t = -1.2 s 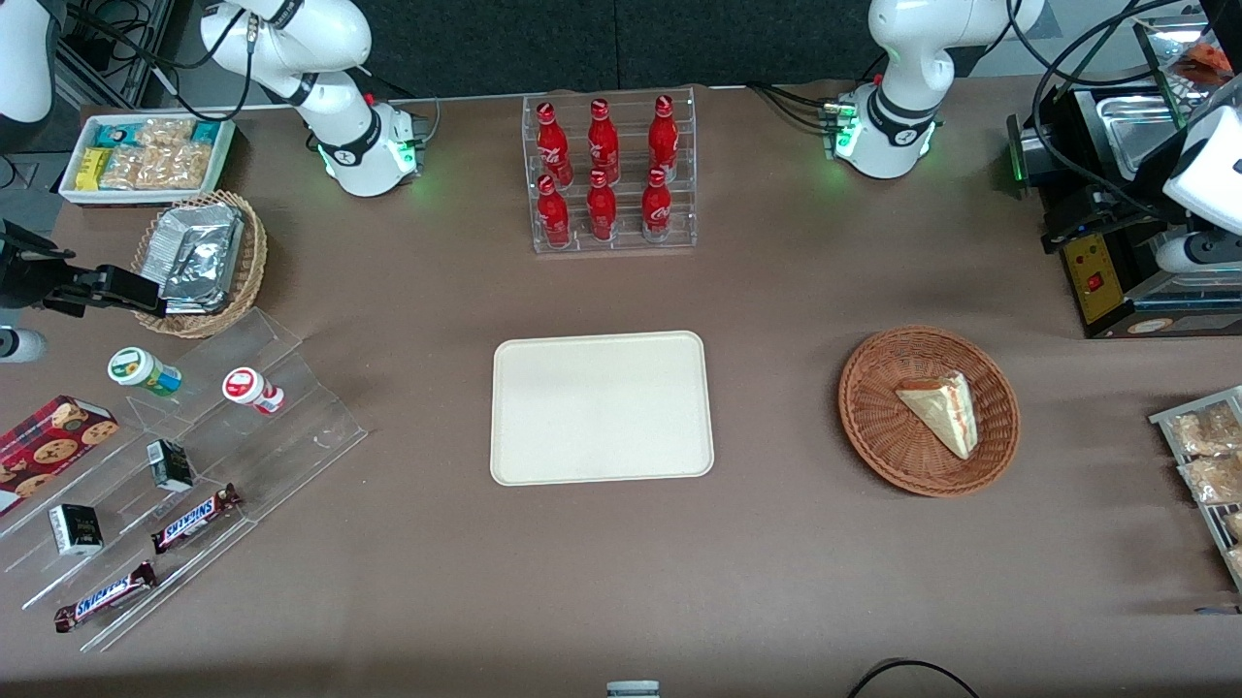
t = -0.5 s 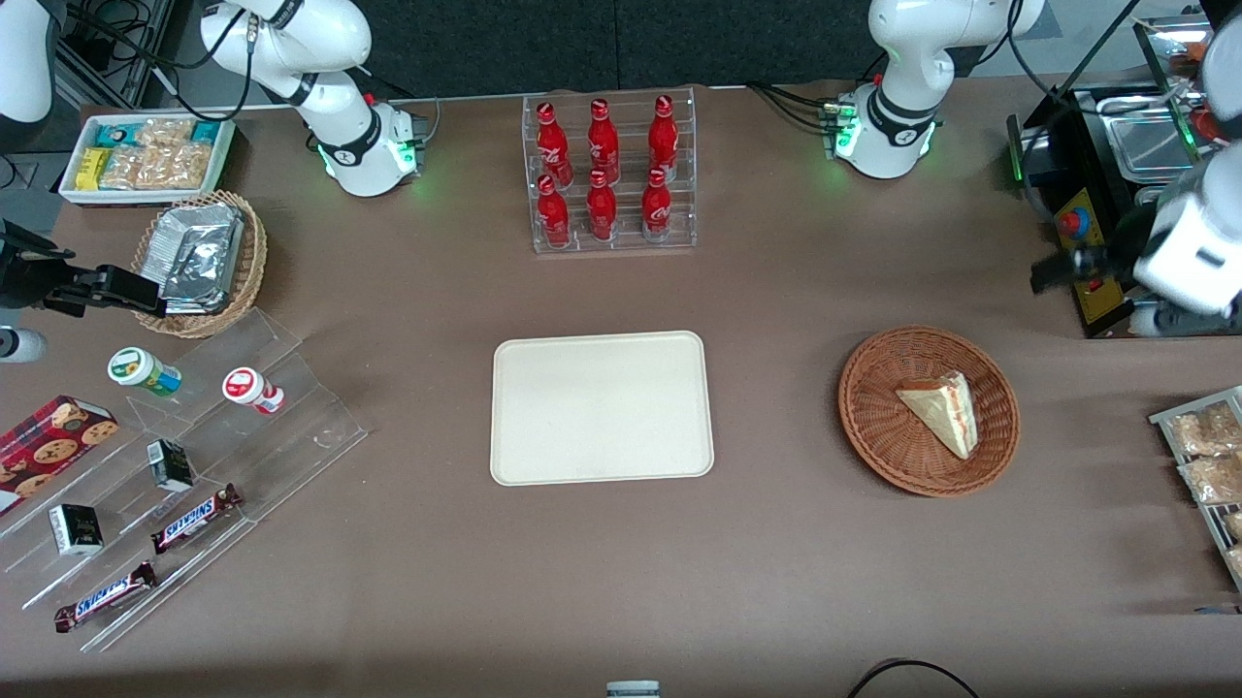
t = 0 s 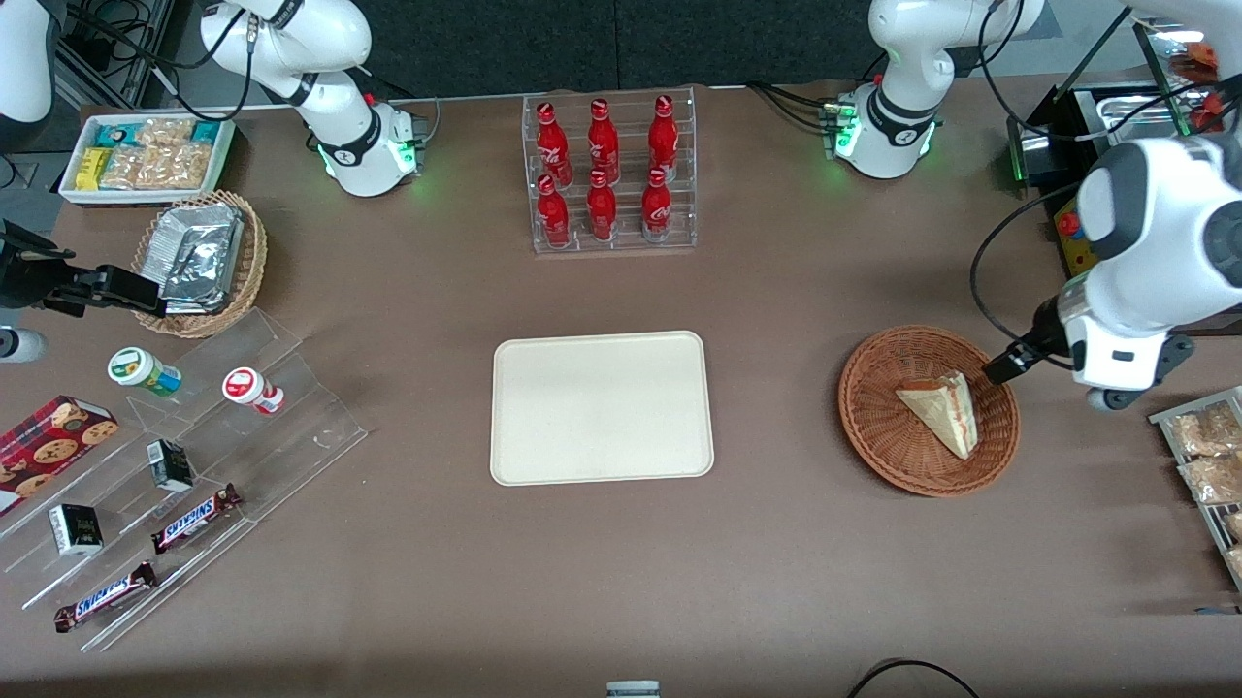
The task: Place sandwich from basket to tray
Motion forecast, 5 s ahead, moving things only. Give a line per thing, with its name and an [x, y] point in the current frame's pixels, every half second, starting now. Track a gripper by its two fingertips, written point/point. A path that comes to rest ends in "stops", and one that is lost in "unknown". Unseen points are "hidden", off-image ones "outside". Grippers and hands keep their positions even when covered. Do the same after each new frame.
triangular sandwich: [941, 411] [941, 411] [941, 411] [936, 407] [924, 396] [911, 386] [830, 369] [711, 398] [654, 401] [642, 403] [637, 400]
gripper: [989, 372]/[1035, 335] [959, 390]/[993, 352] [948, 404]/[978, 366] [935, 408]/[966, 371] [936, 401]/[954, 379] [924, 379]/[934, 370] [824, 337]/[833, 333] [702, 363]/[712, 361] [651, 374]/[660, 372] [638, 380]/[646, 378] [631, 377]/[644, 375]

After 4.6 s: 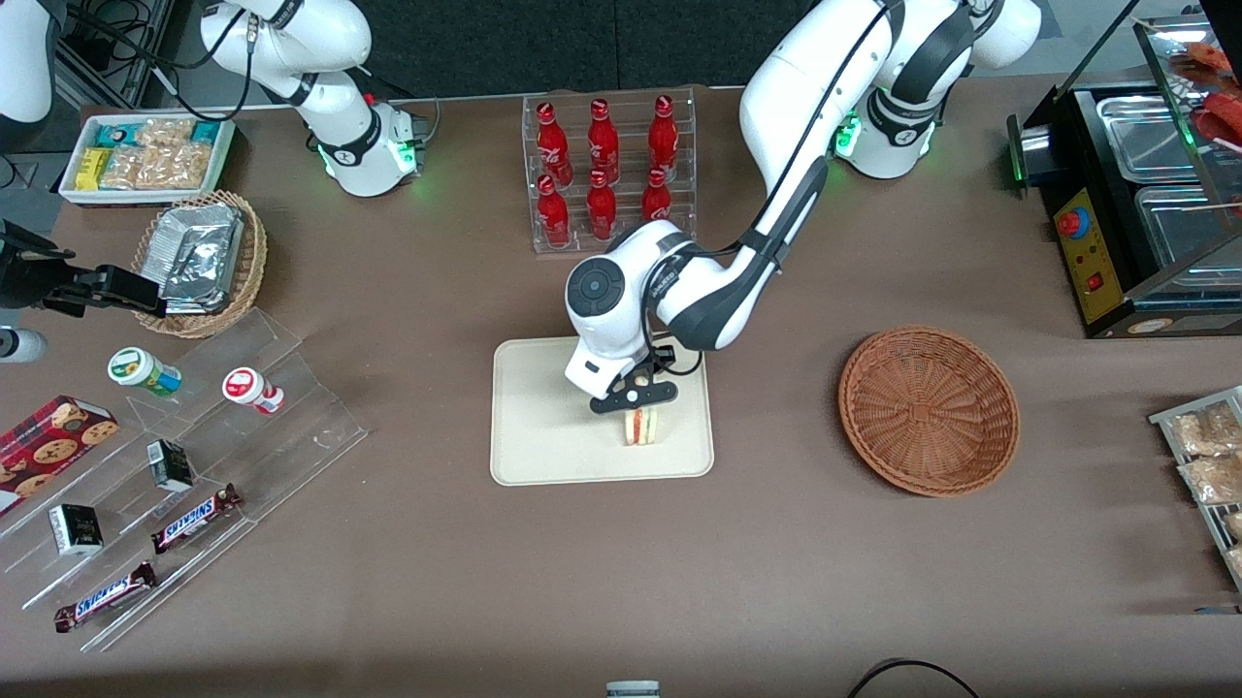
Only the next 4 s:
gripper: [637, 380]/[645, 379] [627, 378]/[647, 374] [607, 384]/[660, 370] [716, 368]/[777, 335] [861, 326]/[929, 291] [972, 264]/[1050, 250] [994, 248]/[1069, 250] [1027, 250]/[1101, 247] [1055, 267]/[1130, 265]

